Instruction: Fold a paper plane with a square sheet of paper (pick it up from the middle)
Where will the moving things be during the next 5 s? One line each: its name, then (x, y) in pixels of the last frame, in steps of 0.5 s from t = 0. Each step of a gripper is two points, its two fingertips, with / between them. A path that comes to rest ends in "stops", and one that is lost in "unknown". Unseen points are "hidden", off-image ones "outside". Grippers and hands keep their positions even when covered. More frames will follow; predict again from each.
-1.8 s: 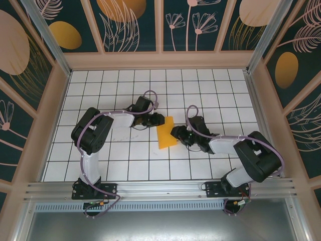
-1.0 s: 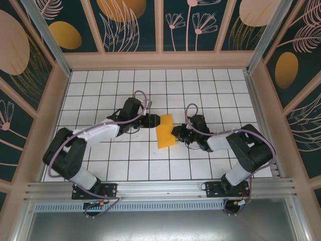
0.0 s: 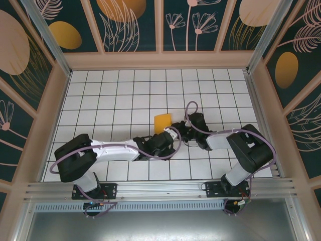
robot's left gripper: (161, 141)/(172, 150) (162, 141)/(167, 146) (165, 141)/(165, 142) (166, 143)/(166, 143) (164, 146)/(164, 146) (161, 143)/(161, 143) (157, 142)/(157, 142) (156, 140)/(156, 141) stops
robot's right gripper: (169, 129)/(170, 130) (168, 128)/(170, 130) (169, 130)/(171, 132) (174, 120)/(176, 121) (164, 121)/(164, 122) (164, 127)/(165, 127) stops

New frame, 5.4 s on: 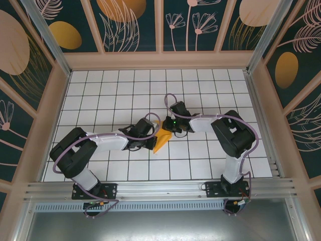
robot's right gripper: (164, 127)/(165, 127) (164, 127)/(165, 127) (164, 127)/(165, 127) (169, 140)/(169, 140) (159, 148)/(159, 148) (156, 148)/(156, 148) (157, 149)/(157, 149) (155, 150)/(155, 150) (157, 148)/(157, 148) (161, 142)/(161, 142) (163, 145)/(163, 145)

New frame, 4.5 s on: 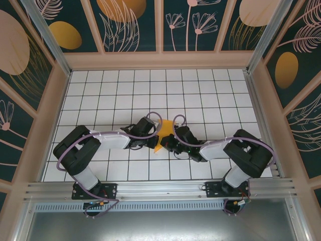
robot's left gripper: (156, 141)/(156, 141) (156, 141)/(156, 141) (156, 141)/(157, 141) (157, 141)/(157, 141) (157, 141)/(157, 141) (157, 141)/(157, 141) (157, 141)/(157, 141) (157, 141)/(157, 141) (151, 139)/(155, 140) (163, 141)/(163, 141) (160, 146)/(160, 146)
robot's right gripper: (161, 142)/(161, 142) (163, 144)/(163, 145) (166, 138)/(166, 138) (167, 140)/(167, 140) (170, 136)/(170, 136) (171, 133)/(171, 134) (173, 134)/(173, 134) (165, 132)/(165, 132) stops

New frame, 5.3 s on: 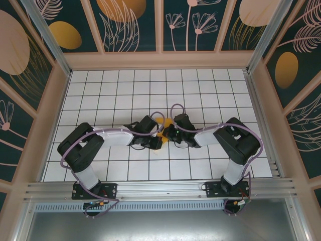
robot's left gripper: (160, 146)/(160, 146) (157, 147)/(157, 147) (157, 147)/(157, 147) (157, 145)/(157, 145) (158, 150)/(158, 150) (154, 151)/(154, 151) (158, 141)/(158, 141) stops

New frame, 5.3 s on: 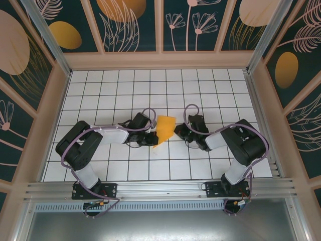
orange folded paper: (164, 130) (163, 130) (162, 129) (162, 129) (162, 129) (162, 129) (162, 129) (161, 130) (160, 129) (158, 129) (157, 129)
robot's left gripper: (157, 142)/(157, 142) (157, 142)/(157, 142) (154, 143)/(155, 143) (164, 142)/(164, 142) (161, 143)/(161, 143) (155, 148)/(155, 148) (148, 142)/(149, 142) (156, 131)/(156, 131) (155, 133)/(155, 133) (152, 134)/(154, 134) (144, 137)/(150, 137)
robot's right gripper: (175, 130)/(175, 130) (164, 128)/(164, 128) (163, 132)/(164, 132) (164, 132)/(164, 132) (164, 132)/(164, 132) (164, 132)/(164, 132) (163, 132)/(163, 132) (167, 125)/(169, 126) (166, 132)/(170, 135) (160, 131)/(162, 132) (156, 134)/(156, 134)

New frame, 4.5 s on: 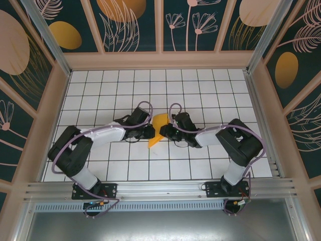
orange folded paper: (158, 129) (157, 129) (156, 130) (155, 130) (155, 130) (155, 130) (156, 133) (158, 136) (158, 138) stops
robot's left gripper: (151, 134)/(153, 134) (144, 137)/(150, 138) (144, 140)/(150, 140) (144, 139)/(152, 141) (145, 141)/(153, 142) (147, 141)/(150, 141) (149, 141)/(149, 141) (151, 145)/(151, 145) (153, 148)/(153, 148) stops
robot's right gripper: (160, 131)/(162, 132) (155, 134)/(156, 134) (157, 130)/(159, 132) (155, 129)/(157, 130) (155, 127)/(157, 129) (154, 126)/(156, 128) (157, 125)/(161, 128) (164, 125)/(168, 127) (157, 135)/(158, 135) (154, 135)/(154, 135) (154, 137)/(154, 137)

